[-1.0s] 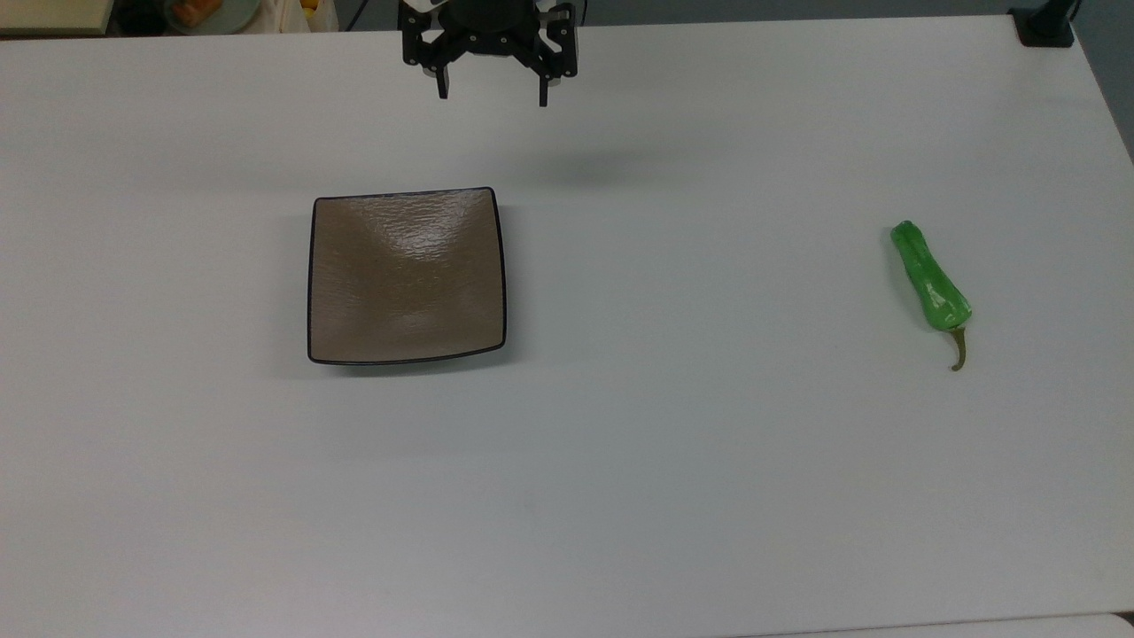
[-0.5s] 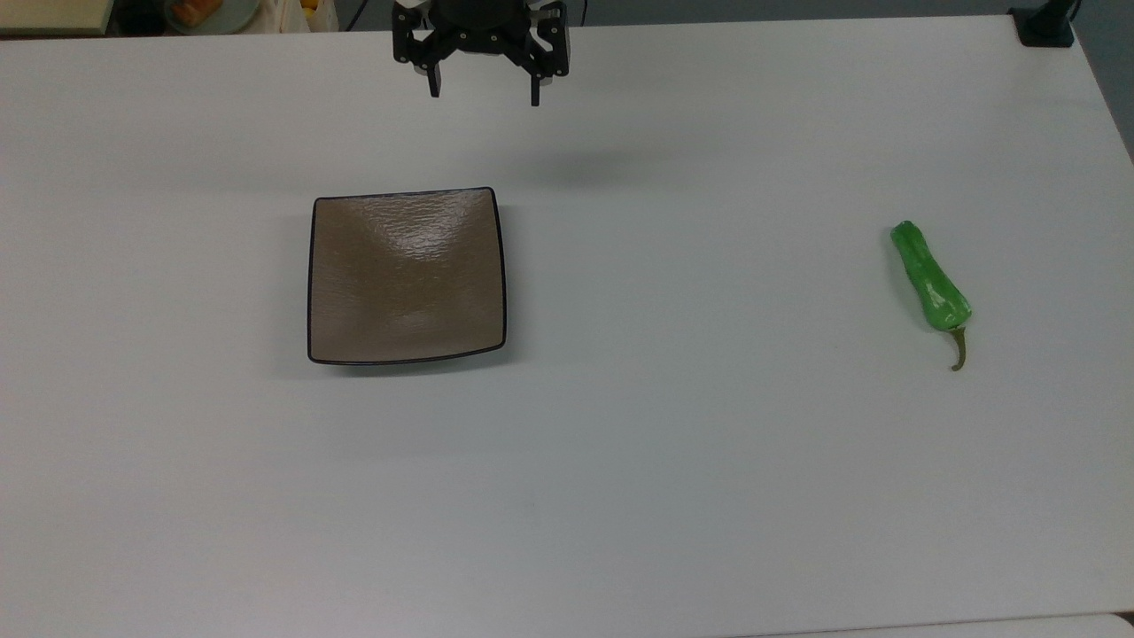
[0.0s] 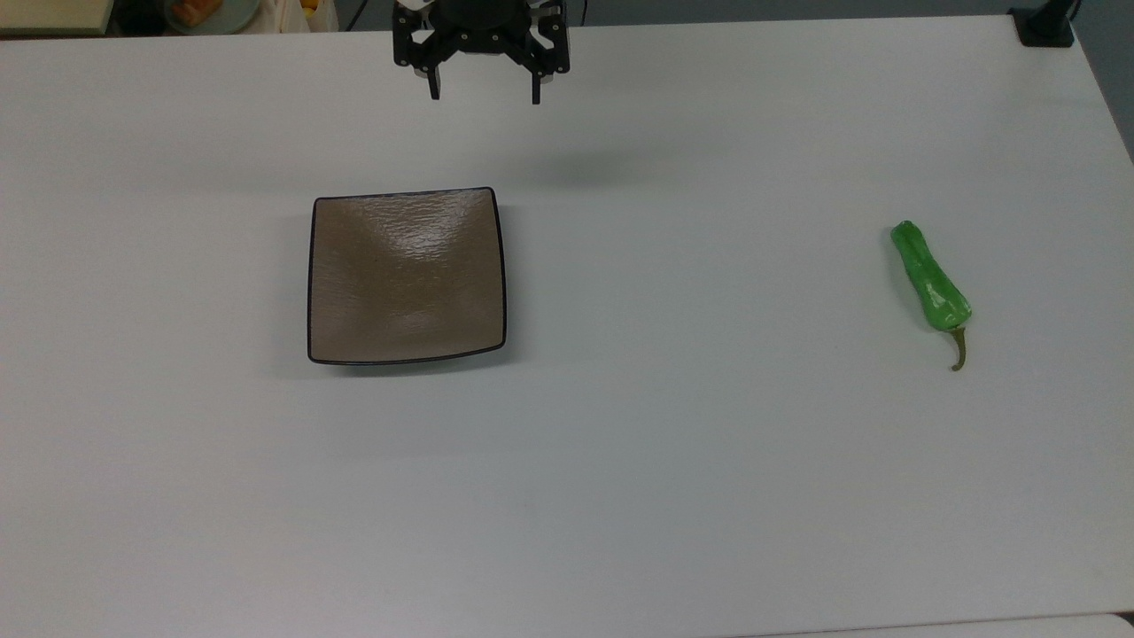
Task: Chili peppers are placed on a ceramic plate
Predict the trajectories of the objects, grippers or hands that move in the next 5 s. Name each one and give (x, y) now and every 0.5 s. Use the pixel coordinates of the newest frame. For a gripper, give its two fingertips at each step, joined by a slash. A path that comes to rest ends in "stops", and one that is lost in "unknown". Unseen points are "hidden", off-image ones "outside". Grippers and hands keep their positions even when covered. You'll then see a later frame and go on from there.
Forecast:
green chili pepper: (934, 285) (934, 285) (934, 285) (934, 285) (934, 285) (934, 285) (934, 285) (935, 285) (949, 282) (877, 259) (754, 223)
gripper: (442, 94)/(533, 98) (458, 98)/(549, 98) (558, 123)/(650, 113) (725, 143)/(817, 126) (862, 198)/(954, 174) (900, 250)/(984, 231) (896, 283)/(974, 268) (922, 296)/(950, 292) (934, 296)/(963, 291) (865, 271)/(893, 264) (740, 231)/(767, 220)

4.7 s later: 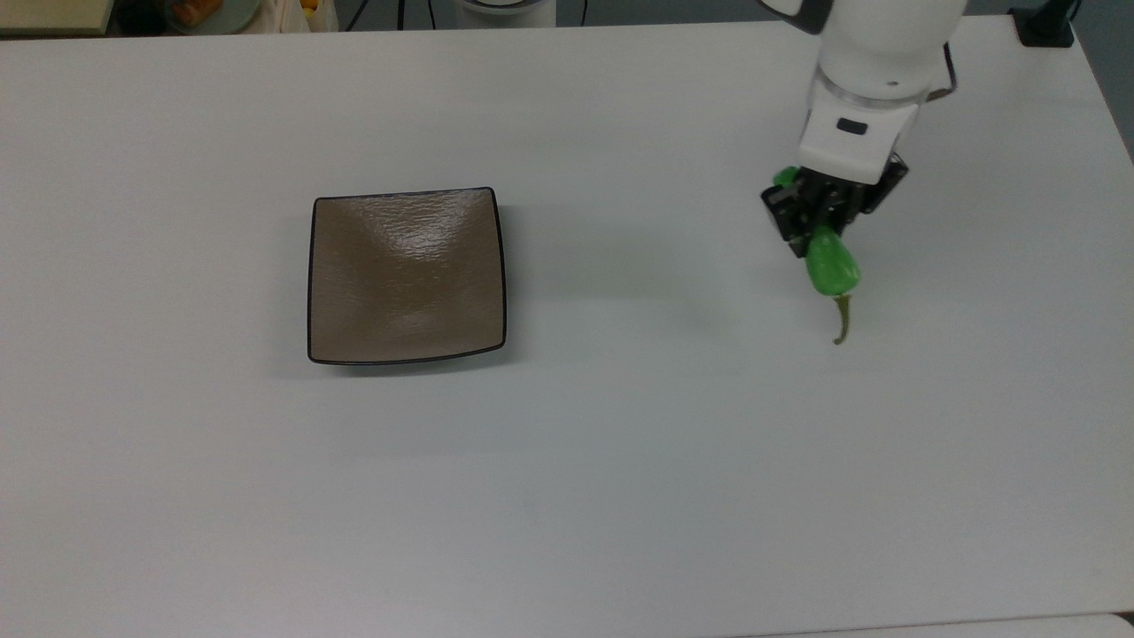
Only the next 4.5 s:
green chili pepper: (817, 241) (695, 207) (562, 204) (466, 205) (435, 240) (423, 272) stops
gripper: (804, 252)/(831, 243) (674, 222)/(701, 210) (533, 213)/(558, 198) (439, 224)/(465, 208) (414, 232)/(444, 215) (391, 240)/(461, 199) (418, 227)/(501, 195) (439, 138)/(531, 122) (428, 91)/(520, 81) (428, 84)/(518, 80)

